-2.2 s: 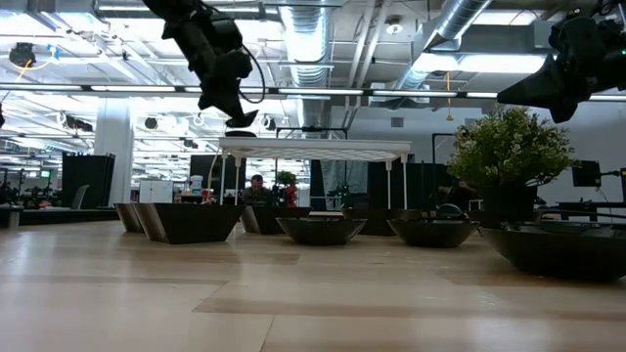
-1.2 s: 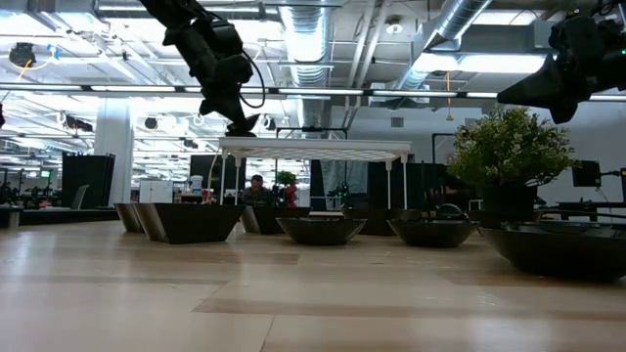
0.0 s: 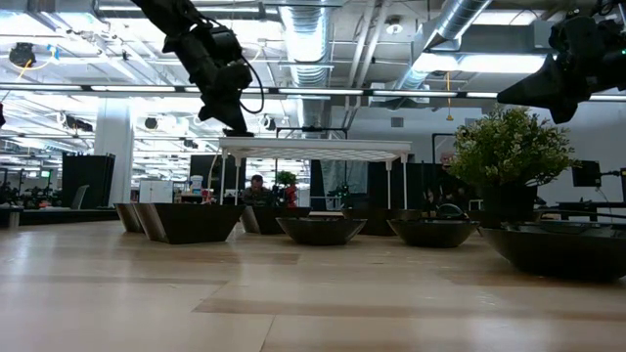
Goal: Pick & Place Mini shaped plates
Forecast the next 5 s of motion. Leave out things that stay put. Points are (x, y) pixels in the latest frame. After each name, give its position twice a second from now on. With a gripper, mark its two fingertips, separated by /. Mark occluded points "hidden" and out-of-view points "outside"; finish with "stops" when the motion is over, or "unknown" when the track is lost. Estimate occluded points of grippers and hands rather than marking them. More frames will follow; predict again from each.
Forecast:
black hexagonal plate: (154, 217) (154, 217) (154, 217) (154, 217) (154, 217) (154, 217) (154, 217) (154, 217) (154, 217) (156, 206) (166, 152)
robot's left gripper: (244, 140)/(245, 139) (242, 131)/(244, 128) (227, 138)/(230, 135) (232, 139)/(234, 136) (225, 111)/(228, 107) (201, 130)/(206, 124) (164, 184)/(177, 174) (146, 215)/(157, 209) (140, 231)/(149, 227) (147, 228)/(147, 227) (154, 160)/(154, 160)

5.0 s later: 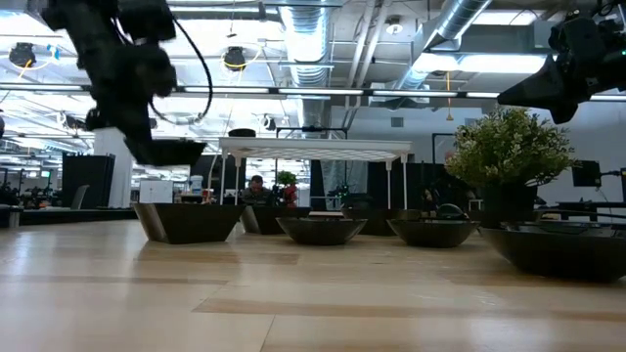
black hexagonal plate: (166, 152) (211, 85) (269, 40) (320, 52) (322, 93) (316, 114) (313, 121) (310, 128) stops
robot's left gripper: (154, 160)/(154, 160) (187, 86)/(187, 86) (269, 44)/(269, 44) (317, 62)/(317, 62) (299, 103)/(299, 103) (298, 126)/(298, 126) (293, 132)/(293, 132) (292, 135)/(292, 135) (292, 140)/(292, 140) (294, 140)/(295, 139) (288, 126)/(293, 123)

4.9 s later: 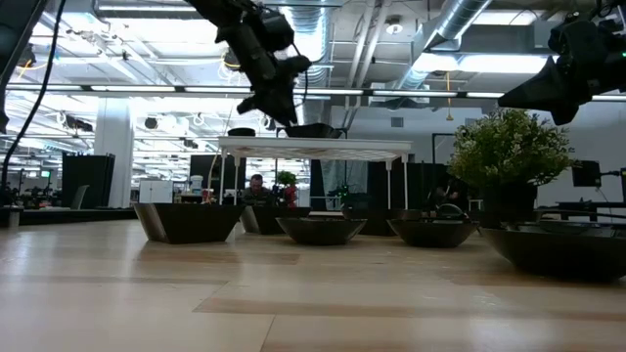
black hexagonal plate: (189, 222) (189, 222) (189, 222) (189, 222) (189, 222) (189, 222) (189, 222) (189, 222) (188, 221) (189, 211) (206, 87)
robot's left gripper: (290, 133)/(295, 130) (280, 55)/(284, 49) (269, 13)/(274, 3) (215, 88)/(226, 78) (165, 184)/(187, 173) (171, 208)/(194, 197) (172, 237)/(196, 231) (180, 238)/(197, 233) (188, 235)/(193, 234) (192, 224)/(193, 224) (219, 108)/(219, 107)

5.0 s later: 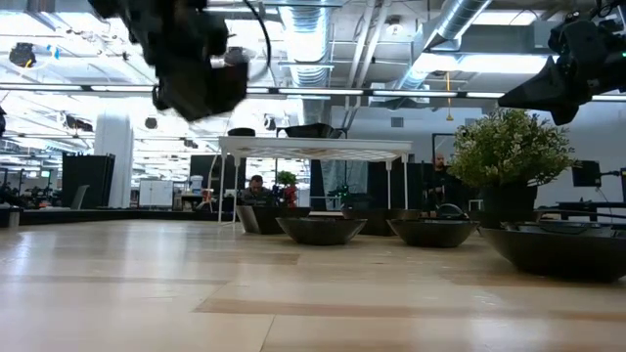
black hexagonal plate: (203, 92) (245, 22) (275, 2) (303, 13) (311, 61) (317, 109) (313, 117) (314, 117) (314, 118) (314, 121) (317, 130)
robot's left gripper: (219, 115)/(219, 114) (245, 46)/(245, 45) (271, 17)/(271, 17) (294, 19)/(294, 19) (298, 73)/(298, 73) (305, 114)/(305, 114) (302, 122)/(302, 122) (302, 123)/(302, 123) (304, 123)/(304, 123) (301, 125)/(302, 124) (299, 126)/(305, 122)

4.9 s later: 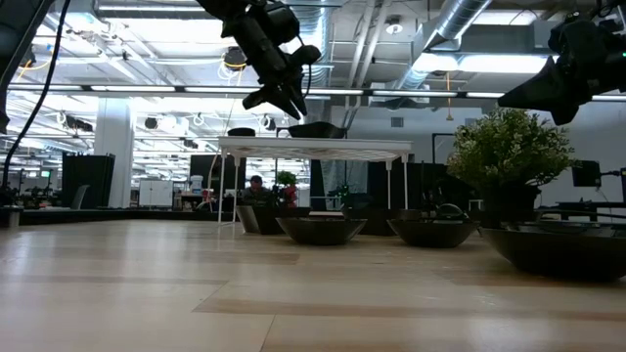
black hexagonal plate: (273, 219) (273, 219) (273, 219) (273, 219) (273, 219) (273, 219) (273, 219) (272, 219) (271, 219) (273, 204) (276, 180)
robot's left gripper: (300, 126)/(305, 122) (303, 111)/(309, 105) (296, 123)/(304, 119) (232, 205)/(246, 203) (239, 216)/(260, 213) (253, 213)/(271, 209) (242, 228)/(261, 225) (248, 226)/(266, 223) (246, 232)/(263, 229) (253, 230)/(260, 229) (267, 181)/(267, 181)

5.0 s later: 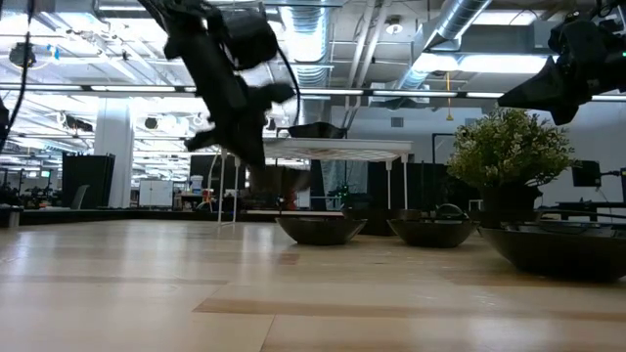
black hexagonal plate: (276, 180) (282, 85) (311, 35) (319, 72) (321, 110) (318, 119) (317, 120) (320, 126) stops
robot's left gripper: (267, 181)/(267, 181) (266, 86)/(266, 86) (298, 48)/(298, 48) (304, 80)/(304, 79) (307, 119)/(307, 119) (301, 125)/(301, 125) (302, 124)/(302, 124) (303, 124)/(305, 123) (300, 119)/(306, 114) (321, 86)/(328, 78) (301, 135)/(310, 127)

